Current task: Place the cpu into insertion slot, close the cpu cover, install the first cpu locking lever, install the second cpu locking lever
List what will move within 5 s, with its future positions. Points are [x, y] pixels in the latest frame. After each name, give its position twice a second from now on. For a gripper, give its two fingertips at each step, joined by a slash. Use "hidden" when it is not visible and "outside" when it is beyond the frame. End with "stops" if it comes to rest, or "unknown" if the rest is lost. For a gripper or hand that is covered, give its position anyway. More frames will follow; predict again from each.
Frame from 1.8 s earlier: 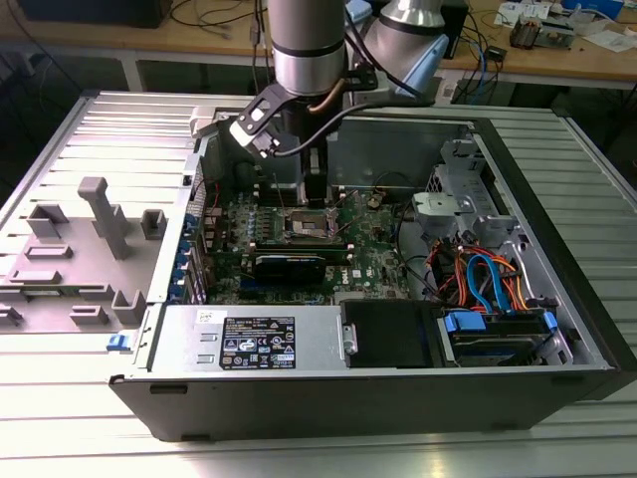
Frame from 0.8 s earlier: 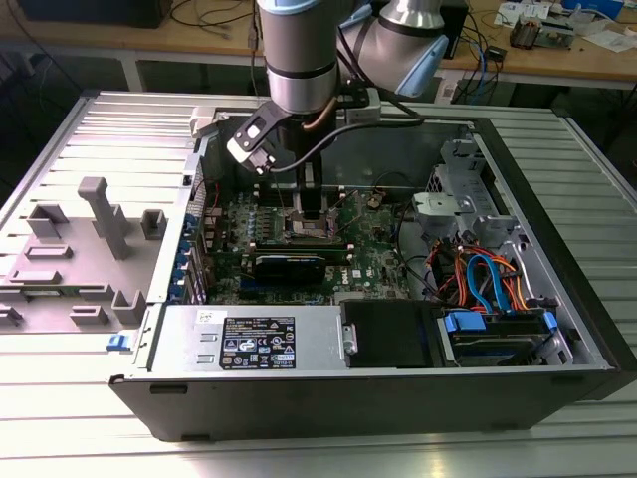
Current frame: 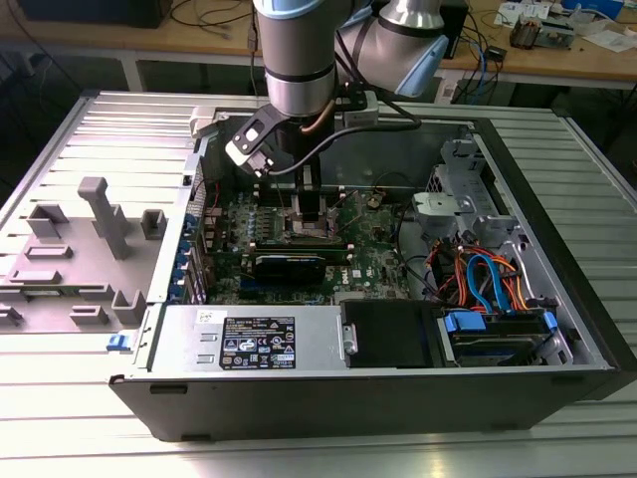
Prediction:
gripper: [308, 218]/[308, 196] [308, 218]/[307, 197] [308, 218]/[307, 197] [308, 218]/[307, 197] [308, 220]/[307, 198] [308, 223]/[307, 201] [308, 224]/[307, 204] [308, 229]/[307, 208] stops

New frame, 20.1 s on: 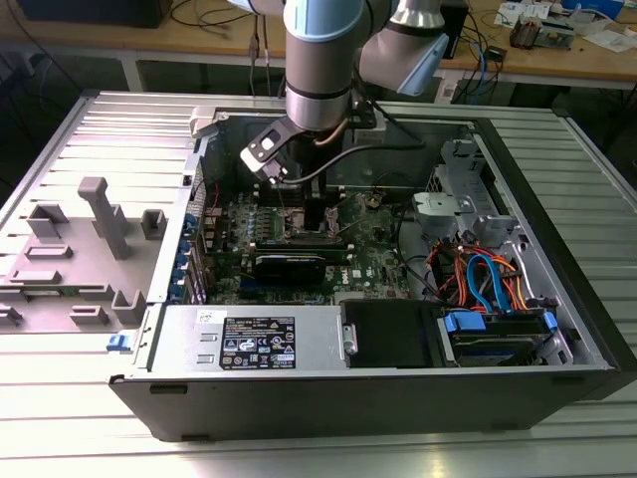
gripper: [309, 229]/[308, 202] [309, 222]/[308, 201] [309, 216]/[308, 209] [309, 213]/[309, 212] [309, 213]/[309, 212] [309, 213]/[309, 212] [311, 213]/[311, 213] [313, 213]/[313, 213] [313, 212]/[313, 212] [317, 212]/[317, 212] [319, 212]/[319, 212]

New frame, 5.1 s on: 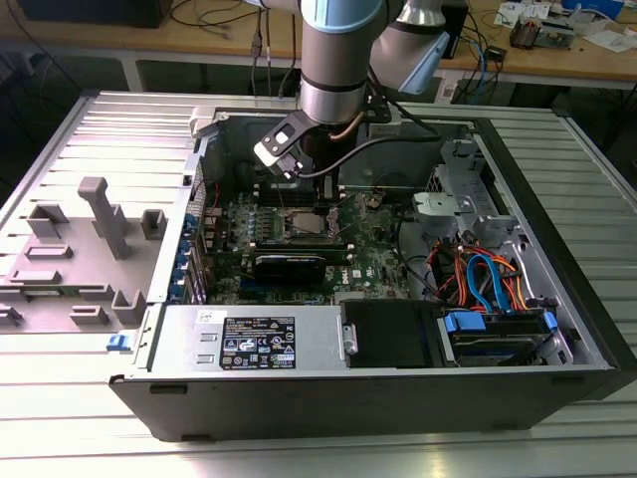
gripper: [319, 212]/[319, 212] [319, 211]/[319, 211] [320, 206]/[320, 206] [320, 202]/[320, 201] [321, 200]/[320, 200] [321, 200]/[321, 200] [321, 200]/[321, 200] [322, 197]/[322, 196] [322, 194]/[322, 194] stops

